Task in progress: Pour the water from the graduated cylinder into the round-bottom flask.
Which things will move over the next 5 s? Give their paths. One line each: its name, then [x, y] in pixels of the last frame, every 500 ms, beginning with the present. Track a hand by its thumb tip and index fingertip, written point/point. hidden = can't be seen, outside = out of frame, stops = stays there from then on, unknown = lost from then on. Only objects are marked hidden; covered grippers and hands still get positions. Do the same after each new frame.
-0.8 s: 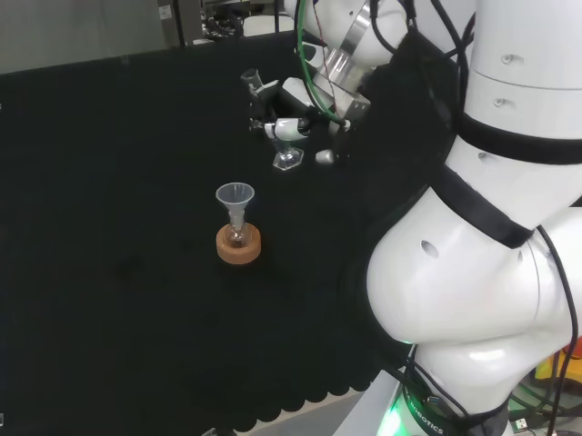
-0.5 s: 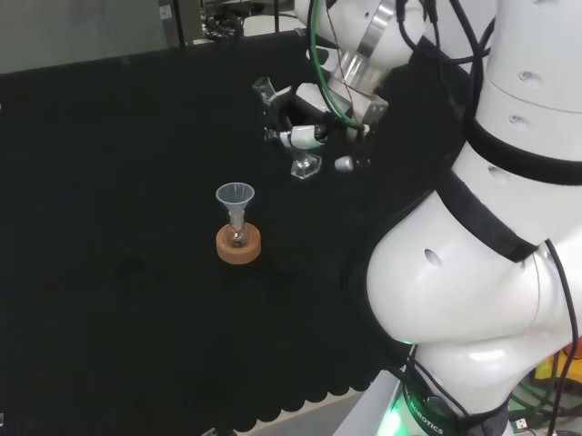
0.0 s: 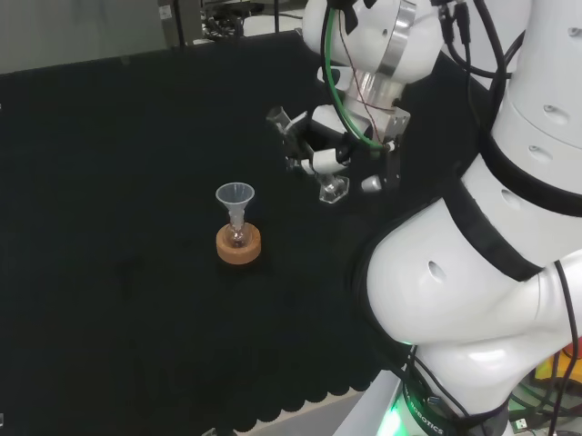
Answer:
clear graduated cylinder: [305, 153] [315, 175] [310, 180] [306, 184] [303, 186] [302, 184] [301, 183] [300, 182] [300, 181] [299, 178] [299, 176]
robot hand: [293, 163]/[288, 140] [304, 188]/[297, 164] [301, 192]/[294, 170] [298, 196]/[290, 175] [296, 199]/[287, 178] [295, 198]/[285, 178] [295, 198]/[284, 178] [294, 198]/[283, 179] [293, 197]/[281, 179] stops

